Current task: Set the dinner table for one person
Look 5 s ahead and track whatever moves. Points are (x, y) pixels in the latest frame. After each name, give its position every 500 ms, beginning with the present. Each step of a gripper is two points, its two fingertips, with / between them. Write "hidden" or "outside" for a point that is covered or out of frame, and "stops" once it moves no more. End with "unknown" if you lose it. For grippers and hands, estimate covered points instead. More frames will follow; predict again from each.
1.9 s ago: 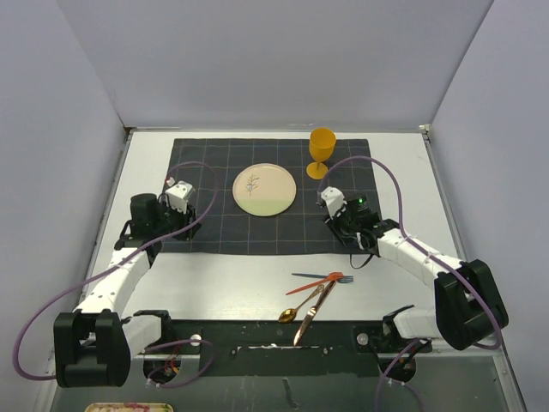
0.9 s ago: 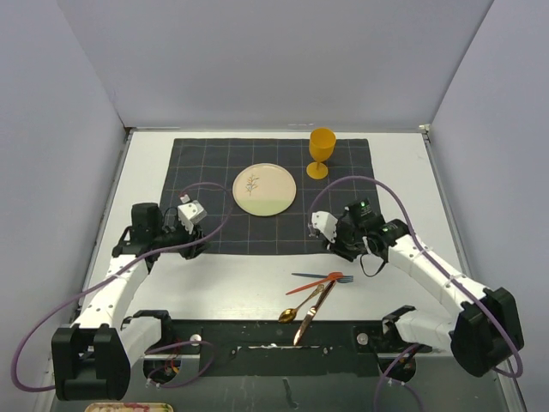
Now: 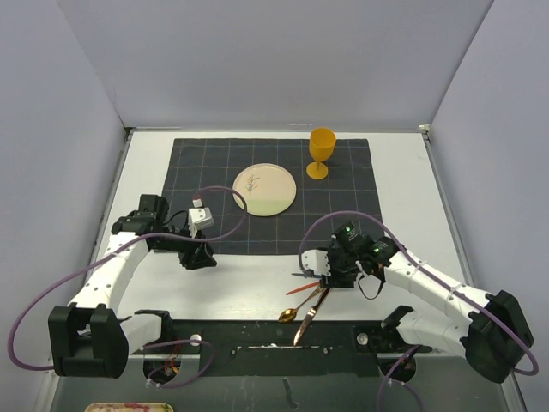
robot's left gripper: (214, 253)/(217, 262) (214, 256)/(217, 265) (215, 257)/(218, 267) (217, 261)/(220, 271) (219, 264)/(221, 274) (220, 265)/(222, 274) (220, 266)/(223, 275) (225, 264)/(226, 271) (234, 254)/(236, 265) (255, 251)/(255, 262) (279, 267)/(277, 281)
robot's right gripper: (334, 281)/(331, 265) (329, 284)/(326, 268) (324, 282)/(321, 267) (323, 281)/(320, 267) (323, 280)/(320, 267) (323, 281)/(320, 269) (321, 277)/(318, 269) (317, 274)/(315, 268) (312, 247)/(311, 238) (342, 203)/(347, 191) (385, 180)/(397, 170)

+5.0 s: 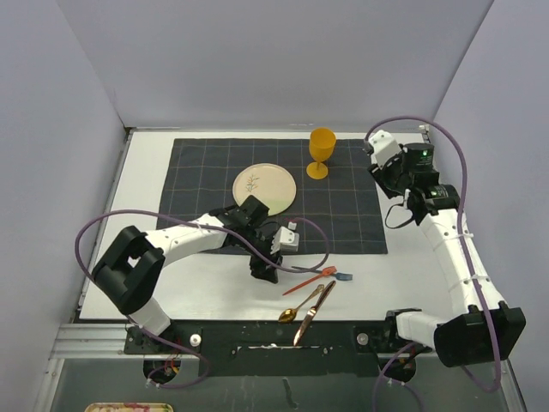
robot's left gripper: (280, 267)/(278, 281) (298, 267)/(299, 277) (303, 270)/(305, 279) (307, 272)/(309, 282) (306, 275)/(307, 285) (308, 276)/(310, 285) (312, 277)/(313, 283) (316, 277)/(316, 283) stops
robot's right gripper: (386, 180)/(399, 171) (403, 186)/(418, 180) (405, 186)/(421, 180) (403, 187)/(419, 181) (402, 188)/(418, 182) (400, 191)/(414, 185) (397, 191)/(410, 186) (395, 191)/(408, 186) stops

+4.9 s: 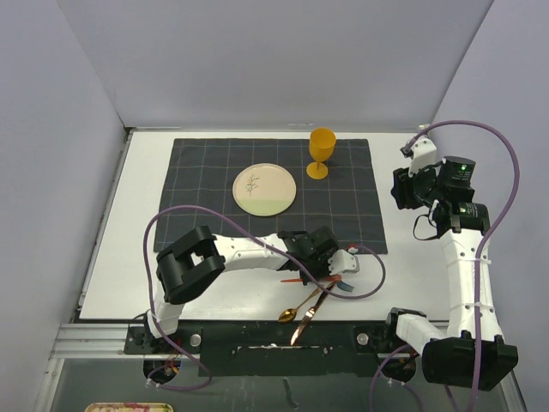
orange fork: (313, 279) (305, 278) (307, 272) (292, 241) (261, 211) (232, 196) (217, 187) (217, 181) (218, 175) (218, 179) (226, 183)
robot's left gripper: (317, 278)/(317, 280) (309, 278)/(309, 279) (312, 271)/(312, 272) (300, 245)/(300, 246) (263, 208)/(264, 209) (226, 188)/(227, 189) (218, 184)/(219, 185) (215, 166)/(216, 166) (217, 169)/(218, 169) (215, 177)/(216, 177) (226, 180)/(227, 180)
robot's right gripper: (393, 191)/(406, 186) (393, 191)/(406, 186) (393, 191)/(405, 186) (392, 191)/(404, 186) (391, 191)/(403, 186) (389, 192)/(401, 187) (387, 193)/(399, 188) (387, 193)/(398, 188) (385, 193)/(396, 188) stops

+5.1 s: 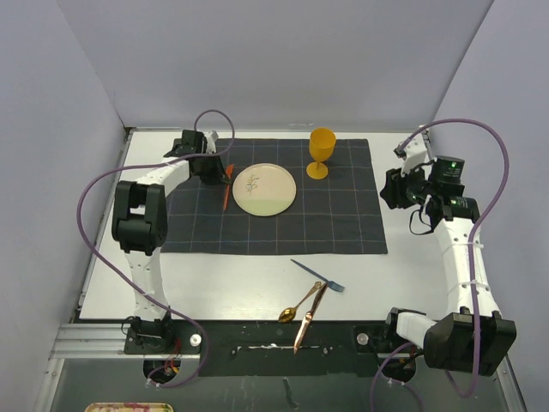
orange fork: (228, 185) (226, 179) (227, 182) (224, 189) (227, 182) (235, 177) (250, 186) (251, 193) (252, 195) (256, 197) (259, 200)
robot's left gripper: (228, 181)/(229, 181) (228, 174)/(229, 174) (230, 180)/(230, 179) (224, 184)/(224, 183) (227, 183)/(228, 183) (240, 170)/(240, 170) (256, 184)/(256, 183) (251, 185)/(250, 185) (259, 192)/(258, 192) (259, 192)/(259, 191) (264, 196)/(264, 195)
robot's right gripper: (382, 193)/(393, 189) (381, 196)/(391, 191) (380, 196)/(391, 191) (379, 196)/(390, 191) (352, 190)/(361, 186) (326, 180)/(334, 173) (305, 178)/(313, 170) (301, 168)/(309, 161) (283, 174)/(289, 165) (275, 180)/(280, 171) (278, 180)/(282, 171)

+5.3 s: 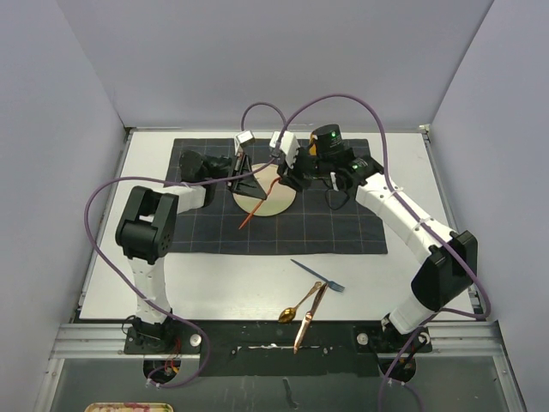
orange fork: (261, 201) (263, 202) (265, 203) (263, 202) (262, 199) (258, 192) (253, 191) stops
robot's left gripper: (266, 197)/(266, 197) (269, 200)/(269, 200) (272, 199)/(272, 199) (272, 199)/(272, 198) (273, 197)/(273, 196) (277, 193)/(276, 192) (270, 182)/(269, 181) (250, 164)/(248, 163) (204, 132)/(203, 132) (135, 106)/(135, 106) (119, 90)/(121, 94)
robot's right gripper: (279, 181)/(282, 172) (280, 184)/(283, 175) (282, 185)/(283, 179) (287, 187)/(287, 185) (287, 187)/(287, 185) (284, 185)/(284, 183) stops

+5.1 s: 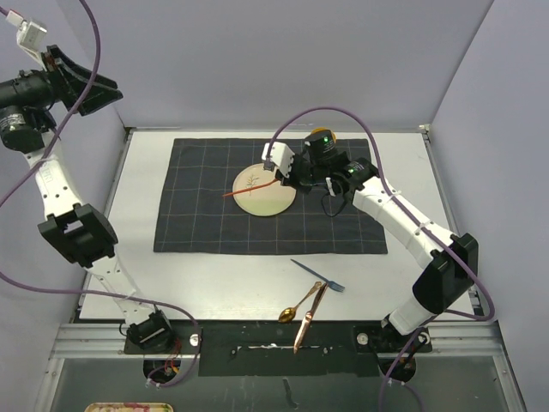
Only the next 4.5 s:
robot's left gripper: (118, 85)/(122, 93) (113, 89)/(126, 105) (139, 148)/(148, 152) (159, 165)/(167, 170) (194, 185)/(198, 190) (216, 199)/(220, 205) (216, 197)/(221, 207) (220, 193)/(226, 204) (228, 195)/(232, 206) (233, 195)/(236, 201)
robot's right gripper: (283, 182)/(284, 179) (286, 180)/(287, 178) (289, 177)/(290, 175) (283, 180)/(284, 177) (278, 179)/(279, 177) (278, 182)/(279, 180) (278, 185)/(279, 183) (277, 187)/(278, 185) (273, 190)/(274, 188) (272, 187)/(272, 185)

